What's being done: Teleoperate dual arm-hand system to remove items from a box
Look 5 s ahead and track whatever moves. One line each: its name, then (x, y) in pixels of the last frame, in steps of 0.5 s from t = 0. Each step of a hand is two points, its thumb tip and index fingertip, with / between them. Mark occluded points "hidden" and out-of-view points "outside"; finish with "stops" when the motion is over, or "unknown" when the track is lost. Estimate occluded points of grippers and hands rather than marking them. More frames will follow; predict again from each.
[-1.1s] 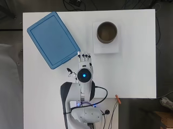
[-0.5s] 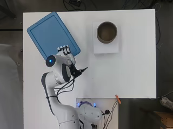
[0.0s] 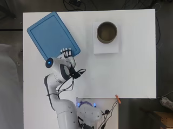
blue plastic lid: (54, 40) (54, 40) (43, 27) (39, 24) (39, 23) (38, 23) (35, 19) (33, 19) (31, 18) stops
white five-fingered robot hand: (58, 59)/(61, 51) (58, 61)/(61, 53) (53, 55)/(57, 48) (42, 50)/(45, 34) (44, 46)/(47, 33) (46, 42)/(49, 32) (45, 37)/(47, 28) (47, 40)/(50, 32) (50, 43)/(53, 35) (53, 47)/(55, 40) (58, 53)/(58, 44)

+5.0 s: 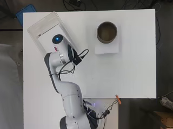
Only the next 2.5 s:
red snack packet: (60, 49) (90, 50) (114, 41) (112, 39) (110, 37) (107, 35)
white five-fingered robot hand: (58, 53)/(58, 44) (90, 54)/(89, 43) (115, 47)/(116, 36) (112, 43)/(114, 33) (109, 39)/(111, 31) (106, 34)/(108, 28)

